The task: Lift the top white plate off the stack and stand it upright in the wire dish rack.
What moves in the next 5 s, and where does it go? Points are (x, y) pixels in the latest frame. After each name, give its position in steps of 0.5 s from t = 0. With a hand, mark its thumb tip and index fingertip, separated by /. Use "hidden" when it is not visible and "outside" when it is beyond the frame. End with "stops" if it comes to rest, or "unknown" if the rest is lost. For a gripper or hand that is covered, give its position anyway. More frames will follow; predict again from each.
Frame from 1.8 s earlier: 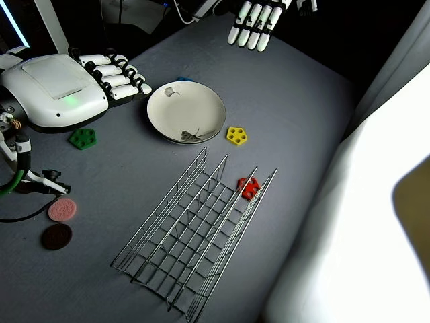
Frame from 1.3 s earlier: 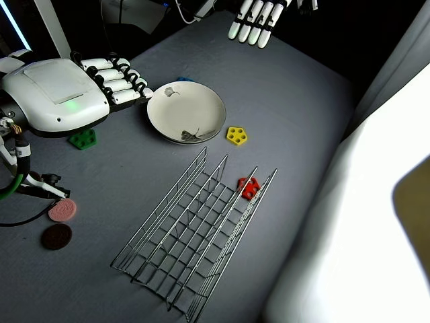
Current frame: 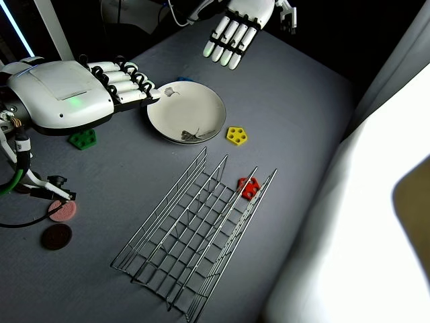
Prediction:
white plate with leaf prints on the rim: (186, 111) (186, 111) (186, 111) (186, 111) (186, 111) (186, 111) (186, 112) (186, 112) (187, 112) (180, 119) (173, 121)
left robot hand: (77, 91)/(138, 69) (79, 91)/(138, 68) (80, 92)/(139, 69) (82, 94)/(141, 71) (87, 99)/(146, 73) (91, 103)/(150, 76) (95, 109)/(151, 80) (98, 114)/(152, 83) (101, 118)/(154, 87) (111, 129)/(155, 92) (118, 135)/(158, 90)
right robot hand: (200, 18)/(206, 55) (189, 23)/(190, 64) (182, 31)/(181, 73) (181, 39)/(181, 81) (181, 45)/(180, 88) (184, 51)/(181, 93) (189, 56)/(187, 98) (192, 59)/(191, 100) (190, 60)/(191, 101) (178, 69)/(181, 110) (169, 79)/(171, 120)

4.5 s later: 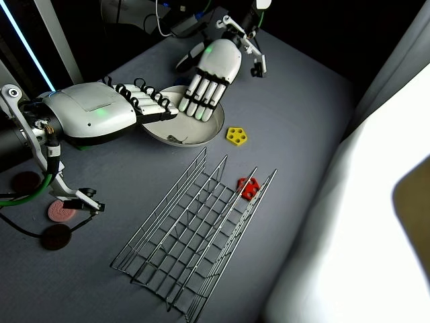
white plate with leaf prints on the rim: (180, 119) (173, 121) (174, 122) (174, 123) (173, 124) (173, 125) (172, 122) (172, 117) (174, 108) (180, 94) (188, 78)
white dark-rimmed plate with central print: (187, 115) (187, 115) (187, 115) (187, 114) (186, 113) (186, 113) (188, 115) (196, 117) (213, 120) (220, 121) (220, 121)
yellow pentagon block: (236, 136) (236, 136) (236, 136) (236, 136) (236, 136) (236, 136) (236, 136) (240, 137) (249, 140) (253, 141) (253, 141)
left robot hand: (111, 129)/(155, 92) (118, 135)/(158, 90) (125, 145)/(162, 94) (132, 147)/(166, 100) (139, 150)/(169, 106) (145, 150)/(170, 111) (147, 145)/(168, 110) (151, 133)/(169, 103) (157, 110)/(174, 88) (163, 89)/(183, 70) (167, 69)/(192, 49)
right robot hand: (178, 69)/(181, 110) (169, 79)/(171, 120) (171, 79)/(171, 120) (171, 79)/(171, 120) (171, 79)/(171, 119) (171, 79)/(171, 119) (172, 79)/(172, 120) (182, 76)/(188, 117) (206, 70)/(228, 110) (223, 63)/(251, 100) (233, 53)/(263, 89)

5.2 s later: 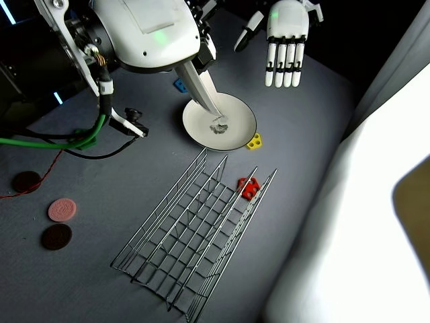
white plate with leaf prints on the rim: (191, 72) (197, 60) (199, 68) (202, 82) (205, 92) (206, 111) (206, 131) (210, 157) (215, 179) (215, 192) (211, 200)
left robot hand: (169, 61)/(196, 40) (174, 49)/(204, 29) (177, 54)/(208, 32) (180, 63)/(213, 41) (185, 71)/(218, 48) (186, 92)/(227, 76) (188, 113)/(235, 104) (194, 134)/(246, 136) (200, 154)/(251, 164) (200, 167)/(249, 180) (196, 177)/(242, 191)
right robot hand: (237, 50)/(268, 85) (244, 53)/(270, 85) (245, 55)/(266, 86) (245, 55)/(267, 85) (242, 55)/(263, 85) (241, 55)/(262, 85) (239, 55)/(261, 85) (240, 54)/(263, 85) stops

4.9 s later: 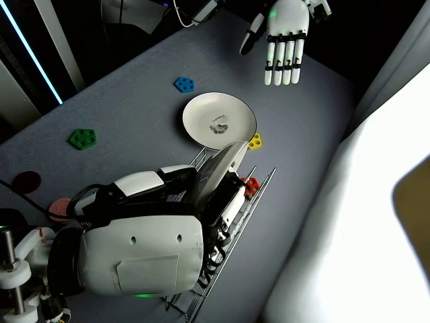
white plate with leaf prints on the rim: (213, 197) (205, 211) (200, 217) (193, 209) (191, 210) (193, 212) (197, 213) (203, 215) stops
wire dish rack: (193, 233) (193, 233) (193, 233) (183, 224) (186, 225) (188, 227) (191, 228) (198, 233) stops
left robot hand: (198, 174)/(245, 188) (189, 189)/(233, 205) (183, 198)/(225, 214) (181, 186)/(220, 201) (178, 187)/(214, 200) (185, 185)/(225, 188) (184, 179)/(234, 188) (185, 168)/(252, 193) (184, 153)/(265, 178) (165, 133)/(238, 93) (124, 111)/(181, 53)
right robot hand: (243, 53)/(267, 84) (242, 49)/(259, 79) (242, 46)/(258, 75) (243, 44)/(261, 72) (243, 45)/(261, 71) (234, 46)/(250, 70) (237, 46)/(255, 71) (239, 45)/(258, 70) stops

